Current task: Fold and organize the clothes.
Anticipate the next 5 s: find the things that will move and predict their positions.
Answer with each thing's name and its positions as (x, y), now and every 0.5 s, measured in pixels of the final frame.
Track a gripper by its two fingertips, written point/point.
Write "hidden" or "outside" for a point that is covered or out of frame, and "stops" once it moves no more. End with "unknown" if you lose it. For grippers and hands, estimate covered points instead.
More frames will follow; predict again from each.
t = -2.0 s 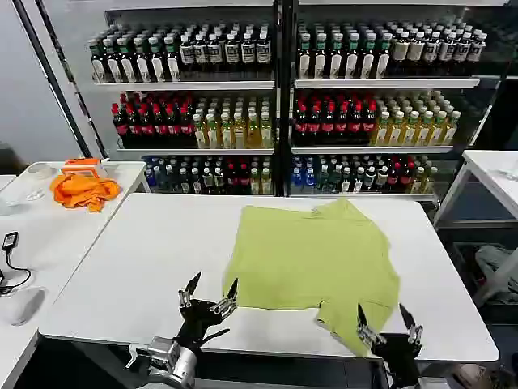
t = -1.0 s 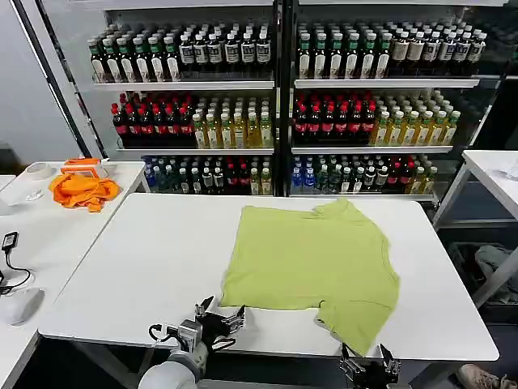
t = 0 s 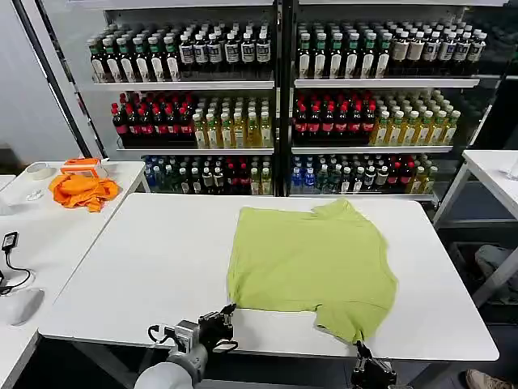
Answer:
light green T-shirt: (315, 267) (310, 271) (307, 274) (306, 276) (306, 275) (306, 273) (305, 271) (305, 267) (304, 261) (303, 256) (302, 254)
robot's left gripper: (234, 304)/(235, 304) (230, 298)/(230, 298) (221, 291)/(222, 291) (221, 294)/(221, 294) (222, 296)/(223, 296) (223, 297)/(224, 297) (221, 292)/(222, 292) (218, 285)/(219, 285) (224, 278)/(225, 278) (230, 270)/(230, 270) (217, 257)/(242, 263)
robot's right gripper: (361, 342)/(361, 342) (371, 333)/(371, 333) (358, 318)/(392, 316) (335, 352)/(367, 349) (342, 357)/(342, 357) (340, 357)/(340, 357) (352, 338)/(352, 338) (366, 306)/(366, 306) (368, 277)/(368, 277) (371, 260)/(371, 260) (352, 263)/(379, 257)

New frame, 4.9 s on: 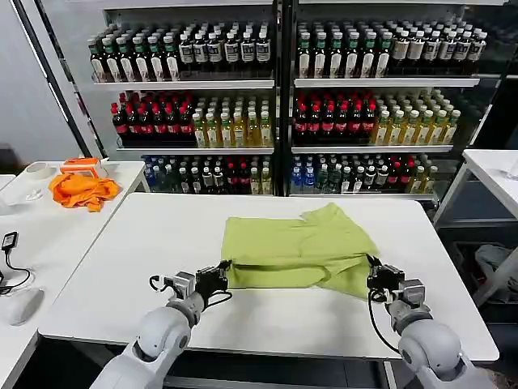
light green T-shirt: (302, 254) (302, 254) (302, 254) (304, 256) (307, 258) (304, 269) (297, 288) (295, 292) stops
robot's left gripper: (218, 258)/(242, 264) (211, 259)/(236, 264) (221, 273)/(221, 273) (226, 279)/(226, 279) (229, 280)/(230, 280) (225, 289)/(225, 289) (198, 309)/(225, 313) (181, 304)/(210, 309) (188, 278)/(215, 282) (204, 257)/(228, 260) (210, 247)/(233, 249)
robot's right gripper: (353, 263)/(380, 257) (357, 268)/(384, 263) (378, 289)/(379, 289) (377, 296)/(377, 296) (380, 299)/(380, 299) (380, 312)/(380, 312) (361, 338)/(392, 332) (369, 319)/(401, 312) (357, 267)/(385, 263) (341, 243)/(365, 242) (327, 239)/(349, 239)

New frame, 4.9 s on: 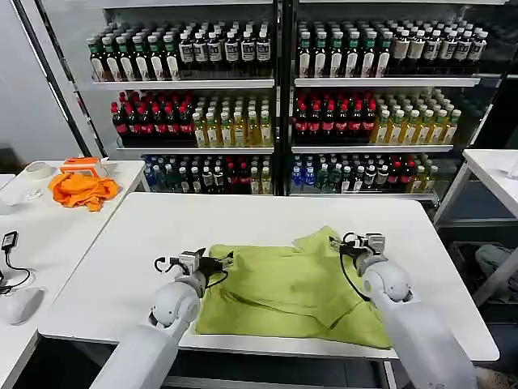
robot's left gripper: (209, 248)/(232, 251) (217, 246)/(224, 247) (222, 250)/(224, 250) (221, 252)/(223, 252) (222, 247)/(224, 247) (222, 250)/(224, 250) (224, 251)/(226, 251) (225, 251)/(227, 251) (224, 249)/(225, 249) (220, 249)/(221, 249) (215, 256)/(216, 256)
robot's right gripper: (328, 239)/(351, 238) (334, 240)/(335, 240) (333, 244)/(333, 244) (341, 240)/(341, 240) (348, 235)/(348, 235) (335, 239)/(360, 239) (330, 233)/(349, 235) (331, 236)/(331, 236) (332, 235)/(332, 235) (339, 232)/(339, 232) (350, 254)/(350, 254)

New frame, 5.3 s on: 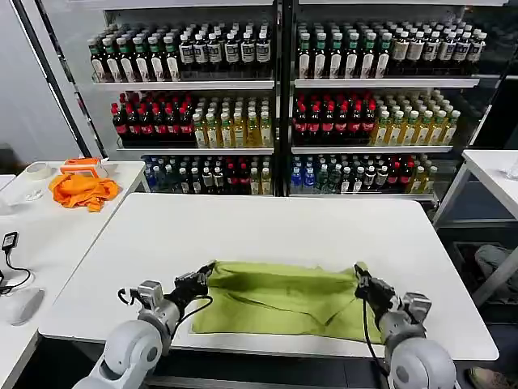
light green T-shirt: (290, 301) (289, 305) (288, 307) (288, 307) (287, 307) (282, 305) (274, 301) (266, 298) stops
robot's left gripper: (212, 264)/(214, 264) (200, 278)/(225, 281) (196, 278)/(221, 281) (211, 290)/(211, 290) (212, 295)/(213, 295) (198, 284)/(199, 284) (146, 268)/(146, 268) (202, 257)/(203, 257) (256, 267)/(277, 260) (275, 269)/(297, 266) (234, 270)/(257, 266)
robot's right gripper: (358, 271)/(358, 271) (345, 284)/(373, 287) (341, 285)/(370, 286) (345, 284)/(375, 285) (347, 283)/(378, 284) (351, 279)/(381, 281) (353, 276)/(383, 278) (355, 276)/(385, 277) (359, 273)/(389, 274) (356, 271)/(386, 273) (354, 268)/(383, 270)

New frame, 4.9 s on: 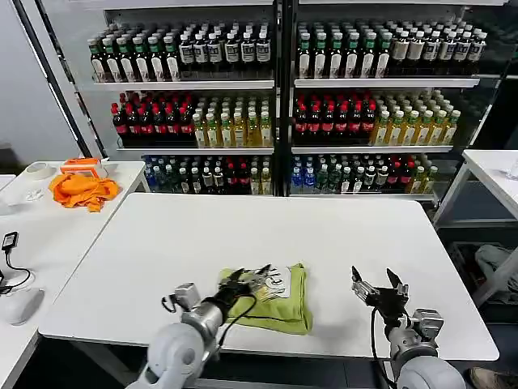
light green T-shirt: (265, 298) (265, 298) (265, 298) (266, 298) (262, 296) (220, 280) (139, 255) (162, 278) (196, 278) (220, 277) (220, 277)
robot's left gripper: (246, 268)/(268, 265) (217, 282)/(238, 277) (223, 287)/(241, 281) (229, 284)/(230, 284) (231, 281)/(231, 281) (194, 255)/(195, 255) (141, 231)/(142, 231) (191, 269)/(192, 269) (227, 264)/(247, 278) (265, 262)/(289, 275) (225, 255)/(251, 258)
robot's right gripper: (354, 268)/(383, 271) (352, 265)/(381, 267) (356, 265)/(385, 267) (356, 266)/(386, 268) (358, 266)/(388, 268) (355, 262)/(385, 264) (354, 258)/(384, 260) (360, 260)/(390, 262) (360, 262)/(390, 264) (349, 262)/(377, 264) (290, 259)/(313, 264)

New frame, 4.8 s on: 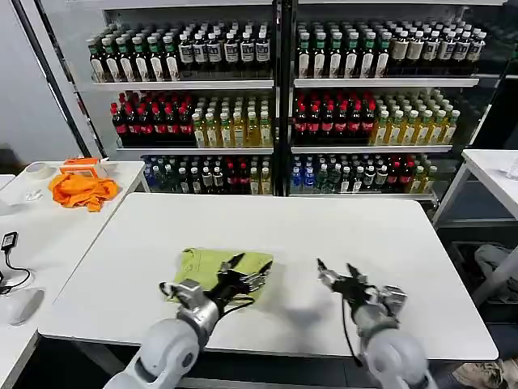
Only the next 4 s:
light green T-shirt: (220, 277) (220, 277) (229, 273) (241, 266) (276, 255) (297, 248) stops
robot's left gripper: (248, 255)/(273, 262) (202, 260)/(228, 260) (194, 269)/(219, 267) (192, 271)/(217, 269) (197, 272)/(221, 270) (196, 270)/(221, 269) (190, 258)/(216, 258) (187, 254)/(215, 256) (187, 254)/(216, 258)
robot's right gripper: (318, 261)/(343, 265) (260, 257)/(278, 263) (259, 260)/(259, 260) (279, 252)/(279, 252) (322, 235)/(322, 235) (330, 221)/(354, 219) (353, 233)/(381, 230) (362, 266)/(394, 263) (359, 275)/(391, 271)

